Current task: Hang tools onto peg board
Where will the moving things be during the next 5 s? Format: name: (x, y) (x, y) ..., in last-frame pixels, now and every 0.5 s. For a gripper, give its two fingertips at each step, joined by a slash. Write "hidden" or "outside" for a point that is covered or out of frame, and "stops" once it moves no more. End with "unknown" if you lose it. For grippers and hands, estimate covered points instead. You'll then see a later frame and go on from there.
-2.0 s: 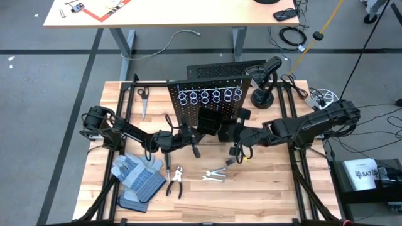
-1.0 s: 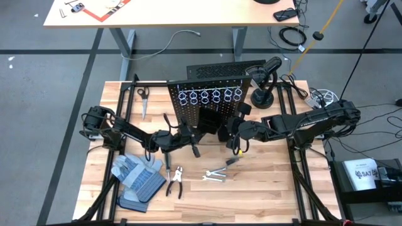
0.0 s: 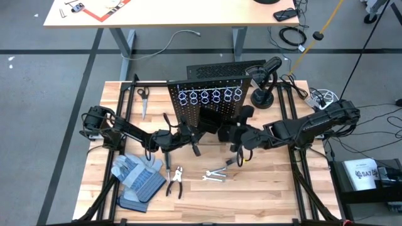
black plastic bin: (210, 120) (209, 120) (208, 120) (206, 118) (207, 117) (207, 115) stops
robot's left gripper: (209, 127)/(209, 128) (209, 127)/(209, 128) (209, 127)/(210, 128) (209, 127)/(210, 129) (213, 125)/(214, 126) (212, 122)/(213, 123) stops
robot's right gripper: (224, 125)/(226, 117) (221, 121)/(221, 118) (220, 117)/(220, 117) (220, 116)/(220, 116) (220, 115)/(220, 115) (220, 115)/(220, 115) (220, 116)/(220, 114) (226, 112)/(228, 110) (244, 107)/(250, 101) (249, 107)/(254, 99) (241, 96)/(246, 88)

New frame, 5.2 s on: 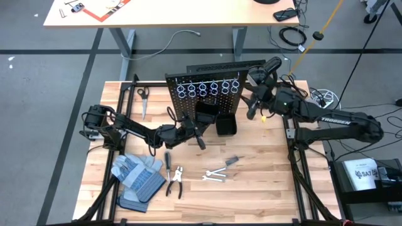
black plastic bin: (226, 124) (225, 125) (220, 128) stops
robot's left gripper: (212, 120)/(213, 121) (212, 120)/(213, 121) (211, 119)/(212, 120) (210, 118)/(211, 119) (210, 126)/(210, 127) (208, 134)/(208, 135) (205, 140)/(206, 141) (183, 128)/(184, 129) (166, 125)/(167, 126) (167, 129)/(168, 130) (166, 129)/(167, 130)
robot's right gripper: (239, 95)/(244, 88) (235, 96)/(239, 89) (233, 102)/(236, 94) (233, 104)/(236, 96) (233, 104)/(236, 96) (233, 104)/(236, 96) (234, 114)/(236, 106) (236, 131)/(237, 123) (234, 134)/(234, 133) (250, 132)/(250, 132) (252, 136)/(252, 136)

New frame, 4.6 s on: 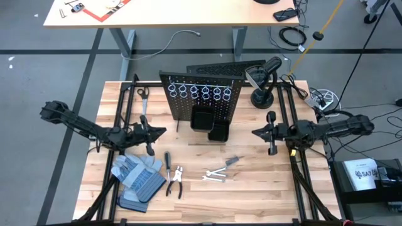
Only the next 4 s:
robot's left gripper: (167, 129)/(167, 131) (166, 129)/(166, 130) (160, 127)/(160, 129) stops

